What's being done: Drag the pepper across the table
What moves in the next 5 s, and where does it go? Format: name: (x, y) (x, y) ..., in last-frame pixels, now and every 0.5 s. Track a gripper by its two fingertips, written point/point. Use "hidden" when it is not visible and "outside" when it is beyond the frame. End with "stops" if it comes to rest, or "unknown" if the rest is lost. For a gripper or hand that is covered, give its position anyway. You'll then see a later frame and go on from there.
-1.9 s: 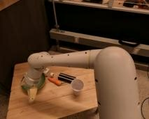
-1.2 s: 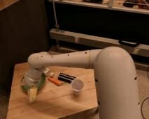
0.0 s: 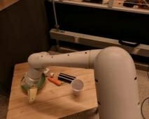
robot's right gripper: (28, 101)/(20, 86) (28, 101)/(20, 86) (28, 101)/(20, 86) (39, 97)/(35, 81) (51, 86)/(50, 71) (53, 83)/(54, 68) (53, 83)/(53, 68) (53, 83)/(53, 68) (51, 83)/(52, 69) (52, 84)/(53, 70) (51, 86)/(52, 72)

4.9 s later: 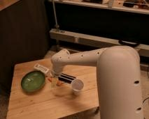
orange pepper: (55, 81) (55, 81) (55, 81) (55, 84) (55, 85) (55, 86) (54, 87) (53, 89) (53, 92) (52, 96) (51, 101)
robot's right gripper: (51, 85)/(52, 71) (52, 88)/(52, 74) (52, 89)/(52, 76) (52, 88)/(52, 80) (52, 85)/(52, 82) (52, 85)/(52, 82) (51, 87)/(51, 84) (51, 89)/(51, 86) (50, 92)/(50, 89) (49, 96)/(49, 92) (48, 101)/(48, 97)

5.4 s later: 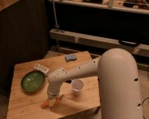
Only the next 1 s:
orange pepper: (51, 103) (49, 110) (47, 114)
robot's right gripper: (48, 104)/(47, 100) (46, 110)/(45, 107) (45, 115)/(43, 111)

